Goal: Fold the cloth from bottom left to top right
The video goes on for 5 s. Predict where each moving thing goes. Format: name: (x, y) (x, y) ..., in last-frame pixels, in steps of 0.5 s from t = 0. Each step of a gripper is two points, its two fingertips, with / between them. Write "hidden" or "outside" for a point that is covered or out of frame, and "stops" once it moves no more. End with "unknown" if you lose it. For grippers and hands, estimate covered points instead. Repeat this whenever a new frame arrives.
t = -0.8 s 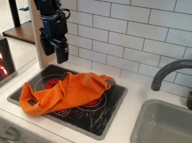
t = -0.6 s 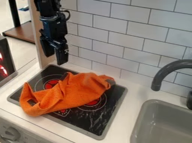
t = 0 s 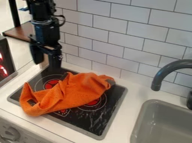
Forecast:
orange cloth: (67, 93) (67, 93) (67, 93) (67, 93) (67, 93) (67, 94) (66, 94) (66, 92) (69, 89) (73, 84) (79, 83)
black robot gripper: (38, 63)/(54, 71) (19, 79)/(42, 85) (16, 91)/(40, 96) (17, 100)/(41, 105) (23, 105)/(46, 109) (27, 109)/(46, 114) (31, 111)/(42, 112) (33, 105)/(41, 104) (38, 90)/(46, 90) (55, 75)/(62, 74) (75, 77)/(81, 78)

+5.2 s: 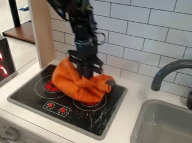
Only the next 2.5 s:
orange cloth: (81, 83) (85, 82) (87, 82) (87, 82) (85, 83) (83, 83)
black robot gripper: (83, 78)/(88, 79) (90, 87)/(96, 88) (92, 90)/(97, 92) (91, 90)/(99, 96) (89, 86)/(102, 95) (88, 82)/(104, 93)

